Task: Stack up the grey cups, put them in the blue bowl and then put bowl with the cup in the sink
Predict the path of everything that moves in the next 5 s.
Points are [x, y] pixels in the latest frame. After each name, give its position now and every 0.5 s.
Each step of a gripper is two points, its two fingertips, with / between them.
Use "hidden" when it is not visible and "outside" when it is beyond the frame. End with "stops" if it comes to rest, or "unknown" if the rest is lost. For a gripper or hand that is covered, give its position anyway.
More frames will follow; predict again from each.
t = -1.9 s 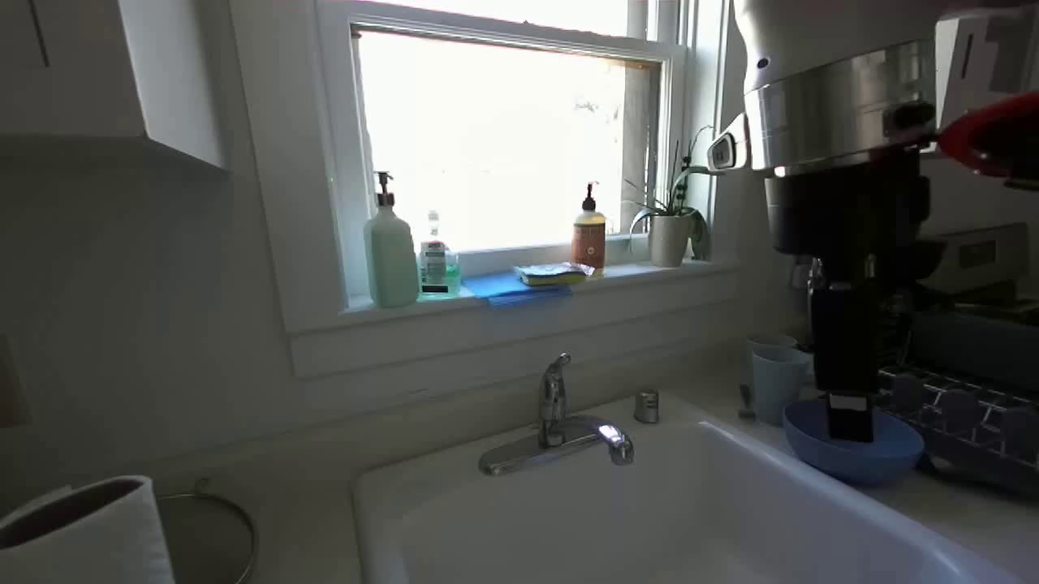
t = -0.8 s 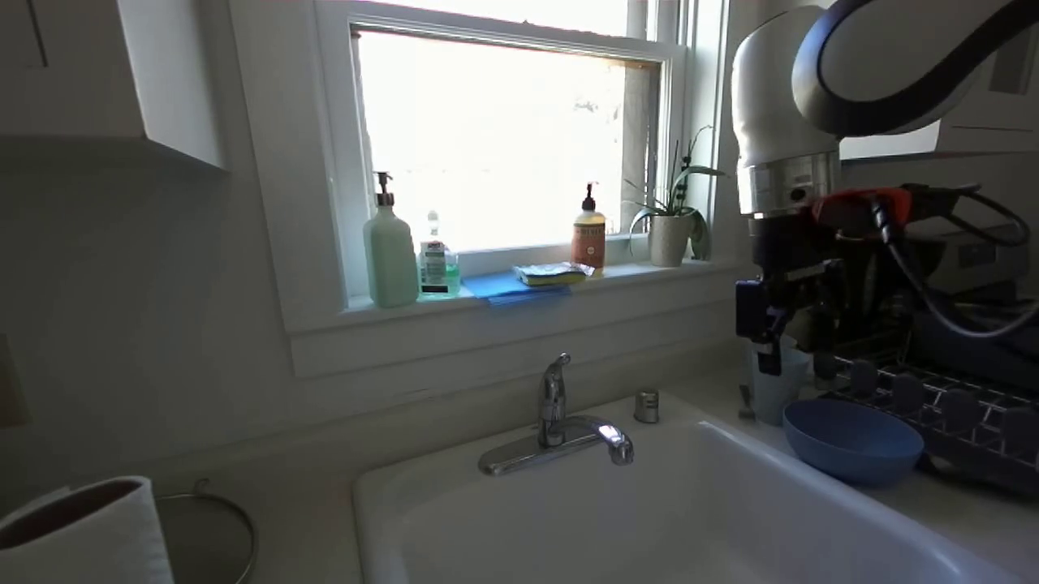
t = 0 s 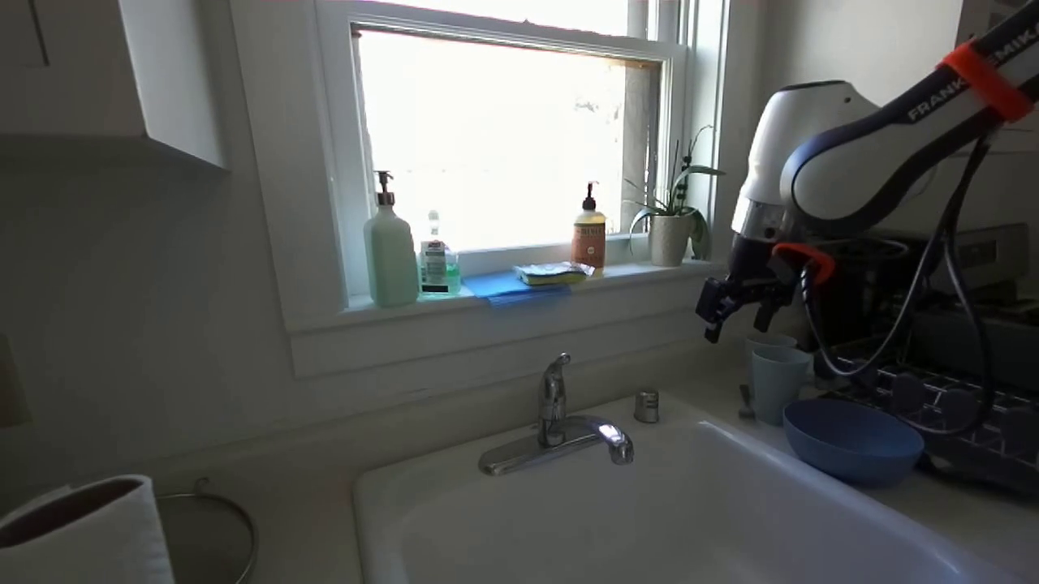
grey cup: [778, 384] [778, 384] [778, 384] [777, 384] [776, 384] [772, 380] [765, 371] [758, 319] [765, 286] [773, 287] [780, 297]
gripper: [758, 331]/[713, 341] [790, 346]/[739, 352] [798, 354]/[744, 356] [784, 357]/[733, 359] [764, 370]/[739, 371] [748, 371]/[745, 371] [739, 360]/[737, 360] [736, 304]/[733, 304] [747, 261]/[744, 262] [749, 268]/[746, 268] [761, 279]/[758, 279]

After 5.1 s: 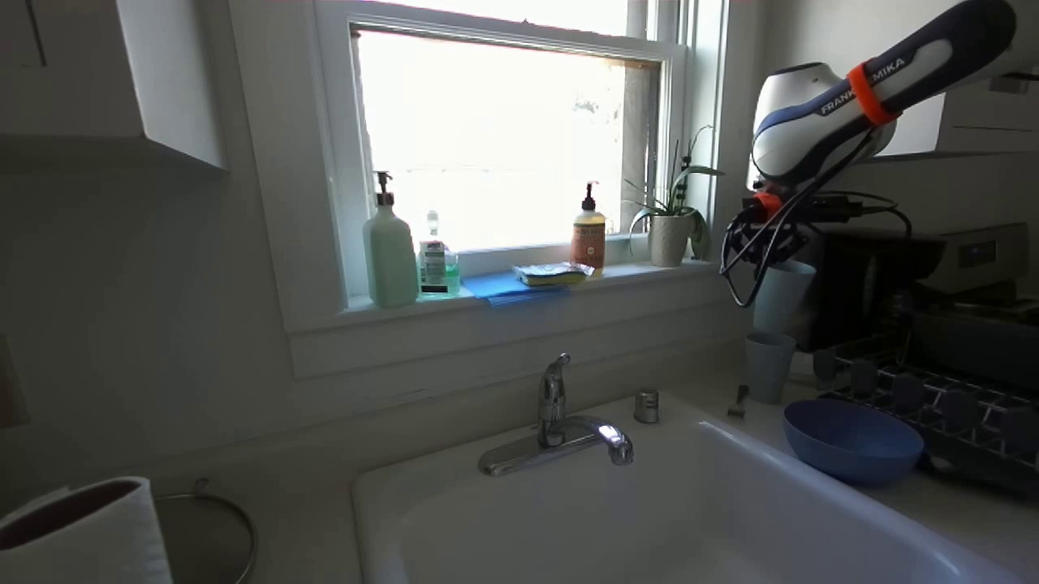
grey cup: [781, 298] [780, 309] [786, 329] [783, 348] [781, 367] [780, 367] [772, 364] [752, 331] [774, 324] [806, 324] [836, 333]
grey cup: [768, 368] [768, 368] [773, 370] [778, 374] [779, 375] [778, 375] [770, 372] [751, 339] [773, 333] [807, 334] [839, 343]
gripper: [762, 280]/[759, 280] [760, 290]/[758, 290] [766, 314]/[763, 315] [763, 330]/[761, 330] [768, 335]/[744, 337] [765, 351]/[745, 352] [754, 354]/[750, 355] [733, 322]/[730, 322] [768, 294]/[765, 295] [807, 306]/[803, 308] [813, 322]/[809, 324]

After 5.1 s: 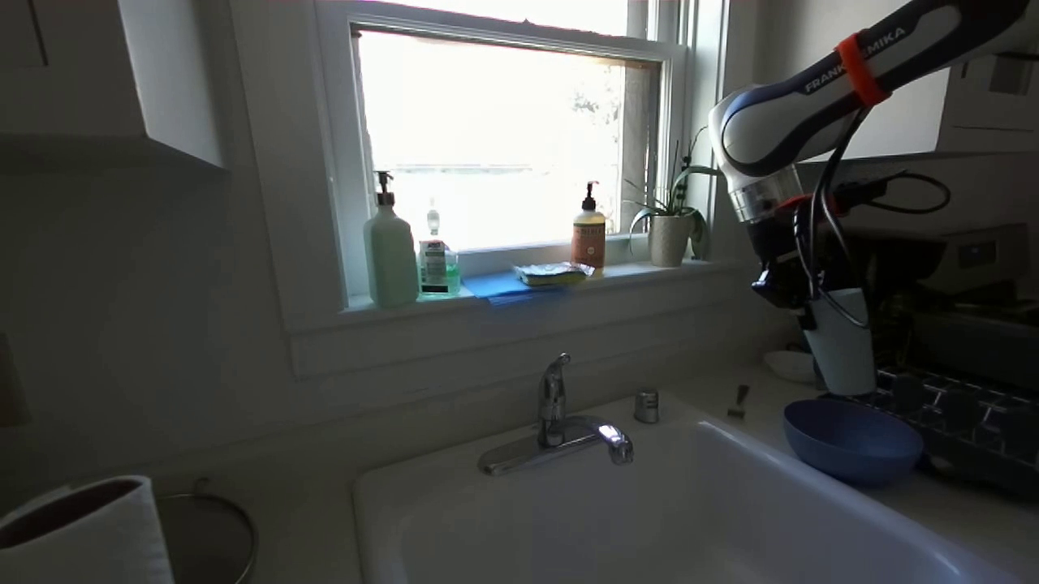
grey cup: [839, 337] [843, 365] [843, 387] [837, 401] stops
grey cup: [843, 347] [846, 375] [845, 397] [837, 411] stops
gripper: [816, 327]/[813, 329] [835, 355]/[832, 356] [822, 379]/[819, 381] [814, 392]/[810, 393] [822, 394]/[807, 398] [837, 359]/[791, 368] [858, 348]/[801, 362] [872, 374]/[817, 393] [889, 422]/[838, 447] [867, 440]/[817, 461] [834, 446]/[801, 459]

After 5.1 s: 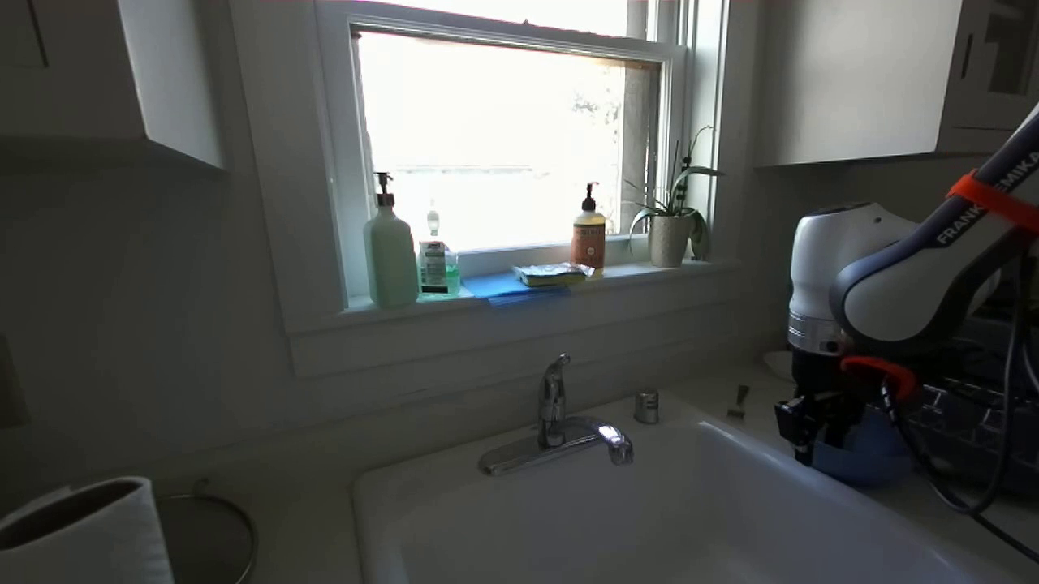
grey cup: [838, 407] [841, 409] [844, 410] [843, 408] [835, 402] [818, 406] [793, 422] [775, 445] [763, 472] [754, 513] [742, 527]
grey cup: [836, 415] [839, 417] [842, 418] [841, 416] [834, 410] [816, 415] [791, 431] [774, 454] [761, 481] [753, 523] [740, 536]
blue bowl: [852, 441] [856, 444] [860, 447] [859, 445] [848, 439] [827, 443] [800, 460] [781, 484] [768, 512] [759, 553] [748, 563]
gripper: [832, 451]/[804, 462] [828, 460]/[812, 467] [822, 459]/[819, 460] [821, 457]/[819, 458] [814, 455]/[812, 456] [793, 462]/[792, 464] [768, 494]/[767, 497] [766, 501]/[765, 504] [749, 545]/[748, 548] outside outside

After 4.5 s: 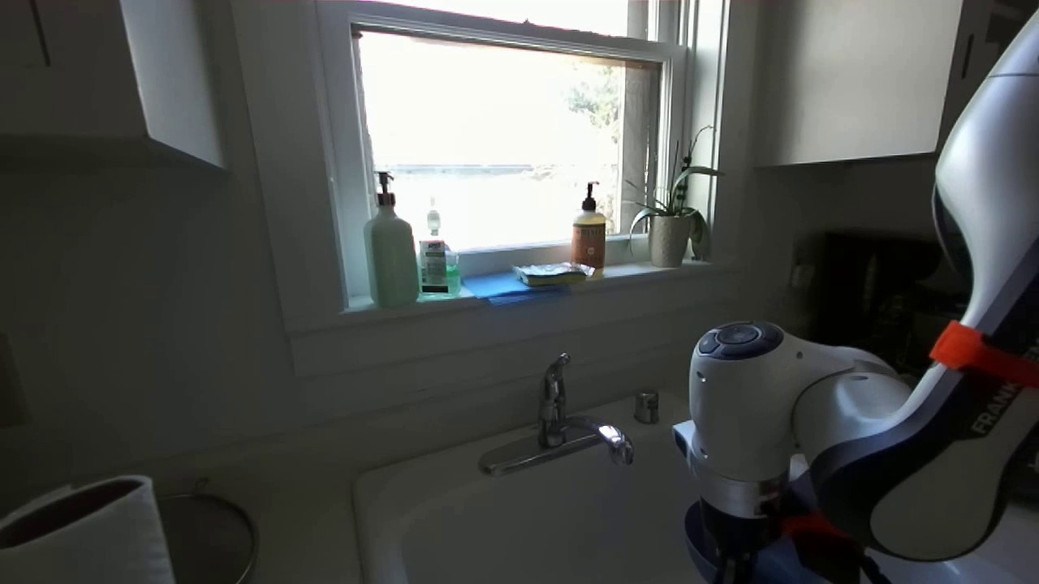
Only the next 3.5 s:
grey cup: [753, 516] [741, 528] [729, 538] [717, 547] [707, 550] stops
grey cup: [752, 526] [739, 536] [727, 546] [715, 555] [705, 558] stops
blue bowl: [758, 555] [748, 564] [738, 570] [729, 576] [721, 575] stops
gripper: outside outside outside outside outside outside [662, 566]/outside [679, 509]/[648, 550]

